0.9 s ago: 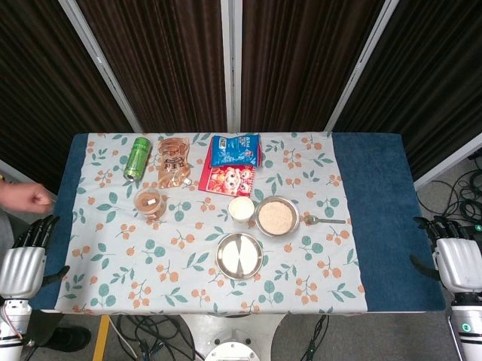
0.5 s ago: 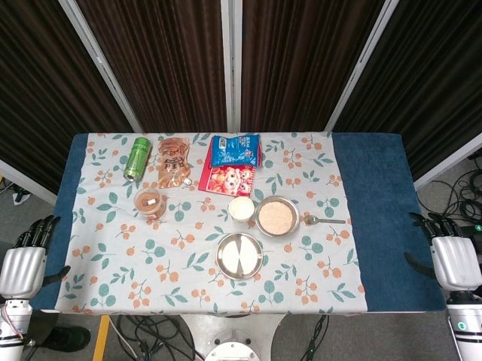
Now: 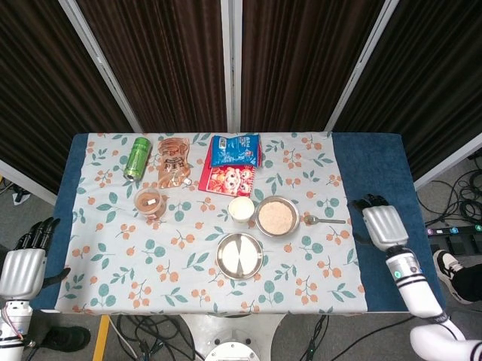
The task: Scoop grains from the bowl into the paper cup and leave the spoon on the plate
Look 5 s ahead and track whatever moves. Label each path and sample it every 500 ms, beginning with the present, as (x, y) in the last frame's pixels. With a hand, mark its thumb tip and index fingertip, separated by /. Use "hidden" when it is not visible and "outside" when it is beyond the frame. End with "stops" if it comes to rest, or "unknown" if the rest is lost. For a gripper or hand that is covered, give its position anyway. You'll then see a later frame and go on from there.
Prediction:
metal spoon: (324, 220) (324, 220) (324, 220) (324, 220) (324, 220) (324, 222) (325, 214) (312, 212) (297, 212) (290, 210) (289, 210)
right robot hand: (354, 234)/(352, 202) (338, 229)/(334, 204) (331, 226)/(326, 206) (331, 226)/(326, 209) (331, 226)/(327, 213) (332, 225)/(329, 216) (334, 218)/(331, 209) (321, 215)/(316, 206) (304, 214)/(299, 205) (295, 211)/(289, 203) (299, 211)/(291, 203)

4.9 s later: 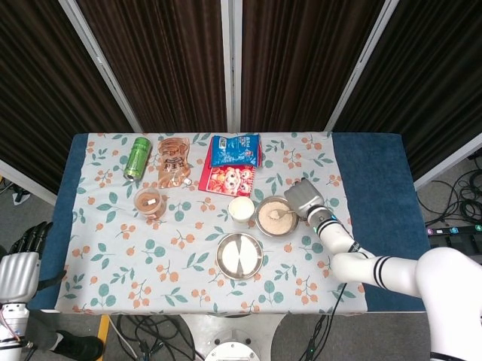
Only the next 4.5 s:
metal spoon: (289, 212) (291, 203) (270, 199) (252, 196) (249, 195) (249, 194) (251, 218) (249, 250) (242, 250) (242, 250)
right robot hand: (298, 213)/(291, 205) (300, 205)/(293, 196) (275, 202)/(267, 193) (253, 199)/(245, 190) (250, 195)/(240, 187) (252, 191)/(242, 185) (254, 217)/(246, 206) (252, 246)/(243, 233) (242, 251)/(228, 235) (286, 221)/(268, 199)

